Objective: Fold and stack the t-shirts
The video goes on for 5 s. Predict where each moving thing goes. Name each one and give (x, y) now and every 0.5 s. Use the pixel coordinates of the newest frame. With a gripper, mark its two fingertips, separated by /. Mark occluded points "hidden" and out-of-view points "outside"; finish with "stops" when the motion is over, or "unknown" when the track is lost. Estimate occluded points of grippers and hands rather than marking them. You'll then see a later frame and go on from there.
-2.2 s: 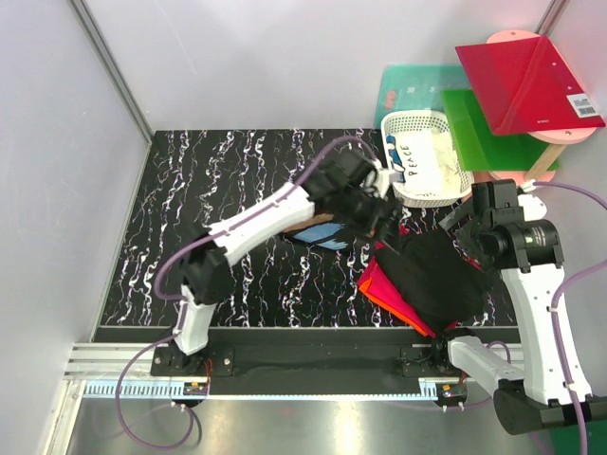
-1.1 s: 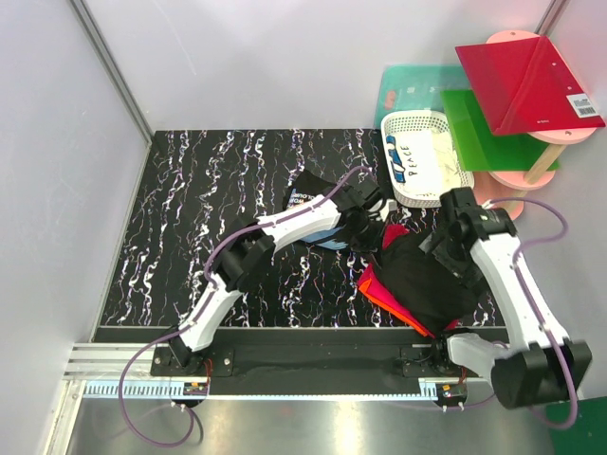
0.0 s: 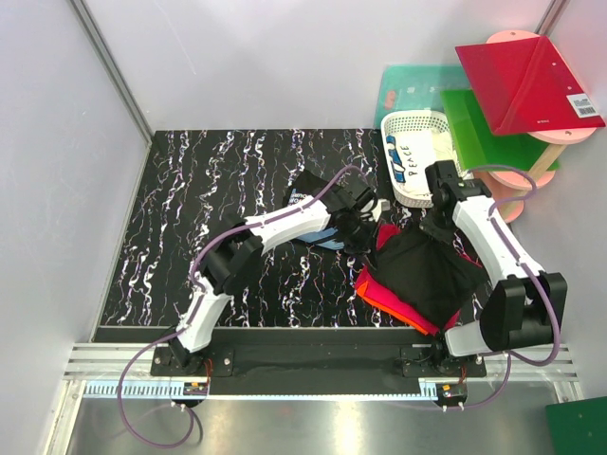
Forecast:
plain black t-shirt: (427, 272) (421, 272) (415, 276) (413, 276) stops
robot's left gripper: (375, 267)/(375, 267) (366, 275)/(366, 275) (334, 290)/(361, 298) (389, 261)/(389, 261) (399, 310)/(399, 310) (392, 318)/(392, 318) (363, 290)/(385, 289) (312, 253)/(339, 251) (271, 210)/(301, 205) (257, 214)/(288, 209) (253, 207)/(283, 202)
robot's right gripper: (433, 240)/(433, 240) (413, 241)/(422, 246) (407, 209)/(437, 226) (437, 198)/(442, 201) (438, 195)/(439, 196) (434, 204)/(437, 206) (403, 192)/(433, 208) (385, 197)/(412, 213) (364, 192)/(388, 209) (354, 191)/(376, 208) (352, 191)/(376, 207)

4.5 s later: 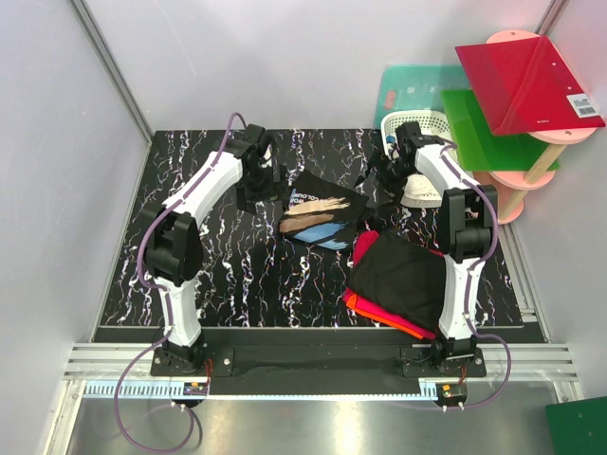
robot's left gripper: (257, 213)/(287, 208) (255, 210)/(285, 204) (271, 216)/(298, 209) (271, 216)/(297, 208) (269, 219)/(295, 213) (266, 229)/(292, 223) (266, 229)/(292, 223) (267, 229)/(292, 223) (287, 178)/(287, 178) (309, 199)/(309, 199) (289, 200)/(289, 200)
robot's right gripper: (353, 189)/(374, 206) (353, 192)/(377, 208) (361, 204)/(386, 221) (355, 194)/(377, 212) (338, 207)/(363, 219) (330, 243)/(359, 246) (340, 235)/(369, 239) (335, 224)/(364, 228) (338, 208)/(368, 212) (355, 202)/(383, 210) (335, 196)/(360, 209)

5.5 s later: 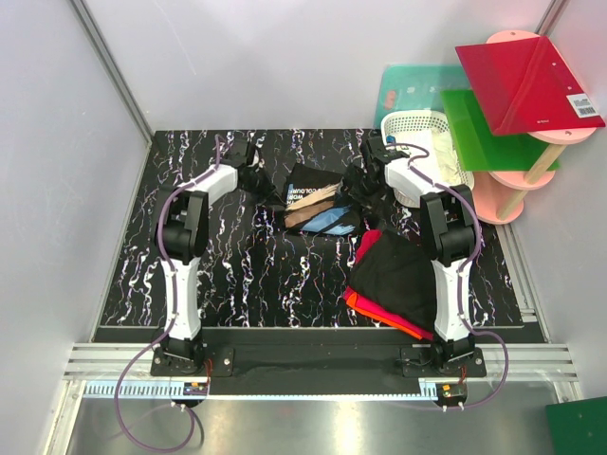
black t-shirt with brushstroke print: (323, 201) (323, 201) (323, 202) (328, 213) (359, 236) (387, 254) (396, 270) (400, 272) (403, 276) stops
robot's left gripper: (284, 202)/(284, 202) (283, 178)/(283, 178) (281, 182)/(281, 182) (274, 186)/(288, 175) (269, 201)/(290, 186) (269, 204)/(292, 190) (272, 205)/(294, 191) (293, 214)/(316, 203) (318, 231)/(342, 226) (385, 221)/(385, 221) (385, 247)/(385, 247)
robot's right gripper: (335, 203)/(359, 216) (339, 204)/(364, 217) (331, 203)/(331, 203) (342, 209)/(342, 209) (371, 213)/(371, 213) (403, 242)/(403, 242) (419, 287)/(419, 287) (431, 290)/(431, 290) (431, 256)/(458, 284) (442, 259)/(442, 259) (417, 278)/(417, 278)

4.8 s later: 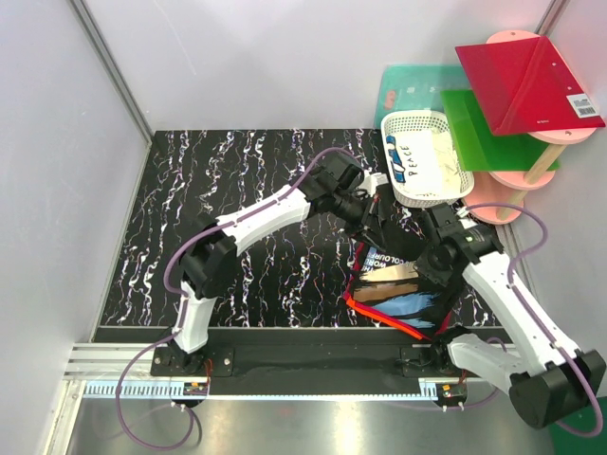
black t-shirt with brushstroke print: (404, 276) (406, 275) (407, 273) (407, 272) (408, 270) (408, 269) (408, 269) (408, 269) (409, 269) (428, 275) (437, 277)
crimson t-shirt: (405, 283) (405, 281) (405, 278) (405, 277) (405, 277) (405, 277) (405, 277) (405, 277) (405, 277) (423, 281) (431, 282)
orange t-shirt: (403, 288) (403, 286) (403, 283) (403, 282) (403, 282) (403, 282) (403, 282) (403, 282) (403, 282) (420, 286) (429, 287)
robot's left gripper: (386, 249)/(386, 249) (383, 246)/(383, 246) (388, 252)/(388, 252) (390, 274)/(390, 274) (387, 272)/(387, 272) (370, 251)/(386, 250) (264, 189)/(290, 180) (241, 218)/(270, 208) (240, 219)/(269, 210) stops
robot's right gripper: (423, 275)/(423, 275) (411, 275)/(411, 275) (423, 238)/(423, 238) (440, 266)/(440, 266) (450, 249)/(450, 249) (459, 210)/(459, 210) (380, 225)/(380, 225) (334, 248)/(334, 248) (345, 277)/(345, 277) (369, 304)/(369, 304) (380, 286)/(380, 286)

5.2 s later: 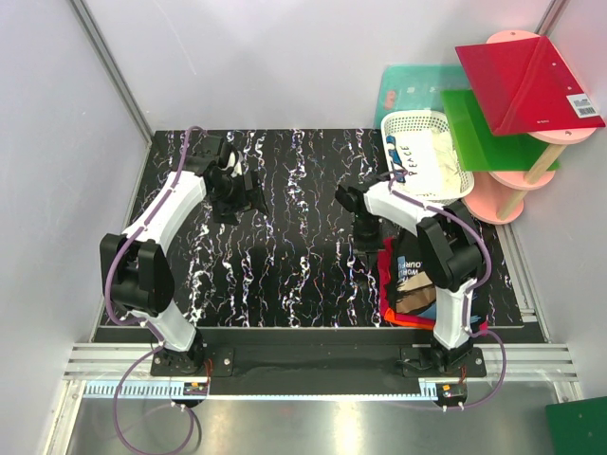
black t-shirt with brushstroke print: (438, 277) (442, 278) (463, 281) stops
crimson t-shirt: (432, 282) (436, 283) (452, 286) stops
orange t-shirt: (431, 287) (434, 288) (450, 292) stops
white perforated basket: (426, 158) (426, 158) (426, 158) (426, 158) (426, 158) (426, 158) (426, 158) (424, 159) (406, 168) (392, 175) (382, 178)
white PEACE t-shirt: (423, 162) (423, 162) (423, 162) (423, 162) (423, 162) (423, 162) (423, 162) (421, 163) (406, 171) (393, 178) (383, 182)
robot's left gripper: (239, 223)/(268, 214) (239, 223)/(268, 214) (239, 223)/(268, 214) (239, 225)/(268, 217) (258, 228)/(287, 221) (261, 229)/(290, 222) (261, 228)/(290, 222) (259, 229)/(288, 223) (259, 229)/(288, 223) (271, 230)/(297, 224) (361, 191)/(361, 191)
robot's right gripper: (370, 269)/(370, 269) (369, 286)/(369, 286) (404, 292)/(404, 292) (405, 290)/(405, 290) (402, 314)/(402, 314) (383, 269)/(383, 269) (392, 183)/(392, 183) (425, 173)/(425, 173) (371, 189)/(371, 189) (342, 190)/(342, 190) (381, 149)/(381, 149)

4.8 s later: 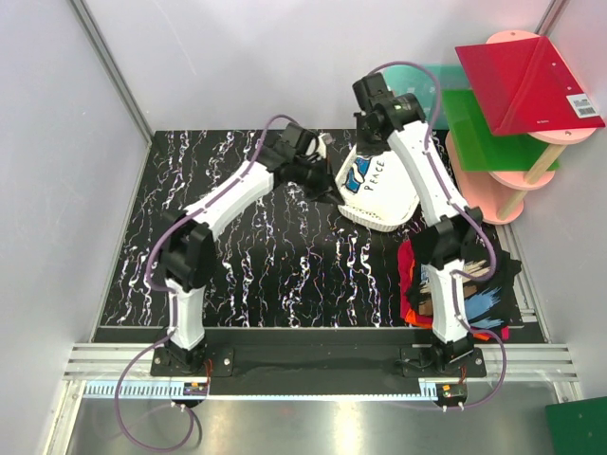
white perforated basket: (383, 179) (379, 176) (361, 175) (356, 174) (341, 183) (303, 203) (304, 203) (308, 202) (310, 201) (286, 205) (243, 213)
white PEACE t-shirt: (383, 183) (384, 178) (365, 176) (360, 175) (344, 183) (310, 202) (312, 201) (312, 201) (312, 201) (287, 206) (243, 216)
robot's left gripper: (344, 202)/(344, 202) (368, 188)/(368, 188) (290, 162)/(290, 162) (291, 160)/(291, 160) (256, 143)/(256, 143) (264, 175)/(264, 175) (285, 210)/(285, 210) (281, 209)/(281, 209) (279, 220)/(279, 220) (279, 222)/(279, 222) (293, 220)/(293, 220)
robot's right gripper: (366, 155)/(366, 155) (383, 154)/(383, 154) (387, 170)/(387, 170) (372, 186)/(372, 186) (301, 203)/(301, 203) (297, 214)/(297, 214) (369, 183)/(369, 183) (354, 199)/(354, 199) (383, 159)/(383, 159) (368, 196)/(368, 196) (334, 197)/(334, 197)

